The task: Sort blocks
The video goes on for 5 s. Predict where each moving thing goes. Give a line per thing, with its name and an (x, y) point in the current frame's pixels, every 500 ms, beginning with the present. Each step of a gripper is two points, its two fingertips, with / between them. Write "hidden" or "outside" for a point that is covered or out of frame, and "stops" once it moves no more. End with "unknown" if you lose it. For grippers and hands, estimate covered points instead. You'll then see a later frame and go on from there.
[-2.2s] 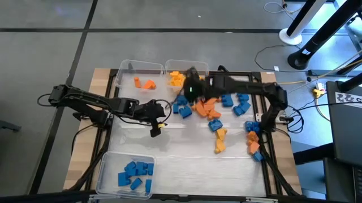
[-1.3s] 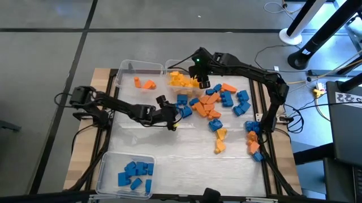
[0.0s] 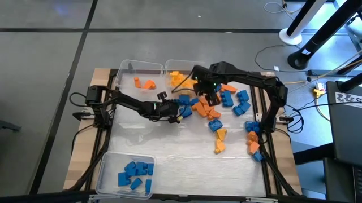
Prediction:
blue rectangular block: (178, 108) (182, 112) (175, 120) (147, 153) (133, 171) (134, 176) (134, 174) (133, 172) (132, 170) (131, 168) (130, 167)
blue studded block: (215, 125) (215, 125) (215, 125) (215, 125) (215, 125) (215, 125) (212, 127) (205, 130) stops
orange chunky block: (214, 114) (214, 115) (214, 115) (215, 115) (213, 115) (207, 117) (205, 116) (204, 116) (203, 116) (201, 114) (195, 108)
robot's left gripper: (174, 104)/(175, 105) (176, 110)/(176, 110) (172, 118)/(172, 118) (145, 153)/(145, 153) (132, 171)/(132, 171) (133, 175)/(132, 178) (133, 176)/(133, 181) (134, 181)/(132, 185) (134, 185)/(132, 189) (144, 172)/(141, 177) (160, 149)/(158, 154)
robot's right gripper: (206, 98)/(204, 90) (215, 109)/(213, 101) (217, 104)/(215, 95) (224, 110)/(222, 102) (219, 120)/(218, 112) (218, 119)/(218, 112) (218, 120)/(218, 112) (219, 119)/(219, 112) (217, 118)/(217, 115) (212, 118)/(212, 115) (201, 111)/(201, 108)

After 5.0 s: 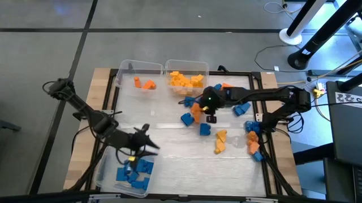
orange chunky block: (195, 108) (179, 89) (159, 75) (147, 73) (147, 86) (148, 95) stops
robot's left gripper: (160, 149)/(158, 154) (161, 136)/(160, 141) (155, 131)/(154, 136) (154, 131)/(153, 137) (154, 131)/(153, 136) (160, 123)/(160, 128) (178, 115)/(178, 120) (184, 119)/(184, 123) (187, 122)/(186, 126) (187, 118)/(186, 121) (192, 117)/(191, 120)
robot's right gripper: (201, 111)/(201, 108) (181, 93)/(182, 90) (157, 78)/(158, 75) (149, 77)/(150, 74) (149, 79)/(151, 71) (162, 79)/(162, 70) (196, 85)/(194, 75) (202, 96)/(199, 86) stops

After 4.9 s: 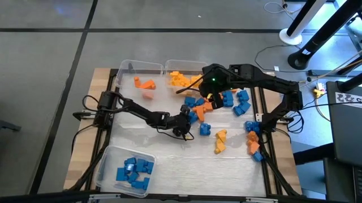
blue notched block: (192, 117) (193, 113) (191, 122) (152, 153) (131, 174) (132, 173) (134, 171) (137, 170) stops
blue square block: (189, 102) (189, 102) (189, 102) (189, 102) (189, 102) (189, 102) (189, 102) (189, 102) (189, 102) (186, 101) (181, 101)
robot's left gripper: (190, 118)/(189, 121) (193, 115)/(193, 115) (192, 120)/(192, 121) (154, 149)/(154, 150) (133, 169)/(133, 170) (133, 167)/(132, 169) stops
robot's right gripper: (202, 96)/(200, 86) (202, 96)/(200, 86) (205, 97)/(203, 87) (209, 105)/(208, 96) (218, 123)/(218, 115) (210, 124)/(212, 117) (206, 123)/(210, 117) (204, 118)/(208, 113) (200, 121)/(204, 116) (197, 119)/(200, 116) (197, 117)/(199, 116)

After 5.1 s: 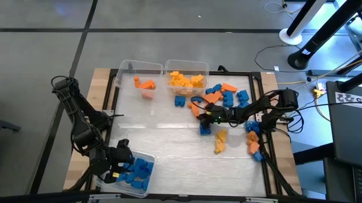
long orange block: (195, 109) (195, 109) (192, 108) (185, 110) (165, 98) (153, 76) (149, 71) (150, 80) (148, 82) stops
robot's left gripper: (134, 164)/(132, 171) (134, 164)/(132, 171) (134, 164)/(132, 171) (134, 164)/(132, 171) (136, 161)/(134, 168) (137, 160)/(135, 167) (138, 159)/(136, 166) (140, 156)/(138, 163) (140, 156)/(138, 163) (151, 138)/(152, 145) (162, 113)/(165, 117)
robot's right gripper: (197, 117)/(199, 115) (197, 116)/(199, 114) (191, 116)/(192, 114) (186, 120)/(186, 120) (165, 112)/(165, 112) (152, 83)/(152, 83) (148, 80)/(149, 78) (148, 82)/(149, 75) (153, 81)/(155, 75) (158, 81)/(158, 73) (188, 88)/(187, 81)

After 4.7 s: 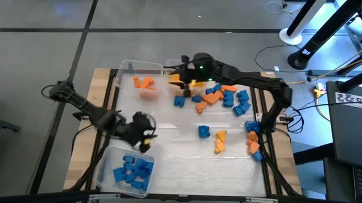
blue studded block: (204, 131) (204, 131) (204, 131) (204, 131) (204, 131) (204, 131) (204, 131) (211, 134) (213, 135) stops
robot's left gripper: (156, 129)/(158, 135) (167, 109)/(171, 113) (181, 100)/(185, 103) (190, 110)/(193, 113) (196, 125)/(195, 131) (199, 124)/(197, 129) (202, 123)/(200, 128) (208, 126)/(206, 130) (211, 131)/(210, 133) (210, 130)/(210, 130) (212, 132)/(212, 132)
robot's right gripper: (169, 82)/(169, 74) (197, 91)/(196, 84) (202, 101)/(201, 94) (207, 113)/(204, 105) (208, 114)/(205, 106) (208, 114)/(206, 107) (208, 114)/(206, 107) (208, 114)/(205, 107) (208, 114)/(205, 107) (208, 114)/(205, 107) (211, 114)/(209, 107)

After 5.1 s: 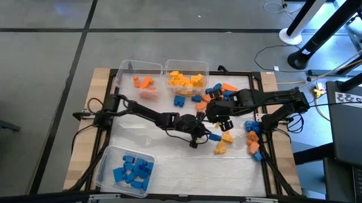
blue studded block: (214, 137) (190, 148) (156, 158) (138, 167) (136, 166) stops
yellow wedge block: (227, 137) (227, 137) (227, 137) (226, 137) (226, 136) (226, 136) (226, 136) (224, 135) (221, 138) (218, 136) (215, 132)
robot's left gripper: (211, 134)/(211, 134) (189, 140)/(189, 140) (148, 157)/(148, 157) (132, 165)/(132, 165) (129, 165)/(129, 165) (130, 162)/(130, 167) (130, 162)/(130, 168) (130, 162)/(130, 168) (130, 162)/(130, 168) (128, 165)/(127, 170) (140, 160)/(139, 166)
robot's right gripper: (213, 114)/(211, 107) (215, 113)/(213, 105) (217, 118)/(214, 110) (232, 134)/(230, 127) (231, 145)/(232, 138) (228, 148)/(228, 141) (230, 142)/(231, 136) (229, 136)/(229, 132) (226, 135)/(227, 133) (222, 135)/(223, 133) (215, 122)/(215, 120)

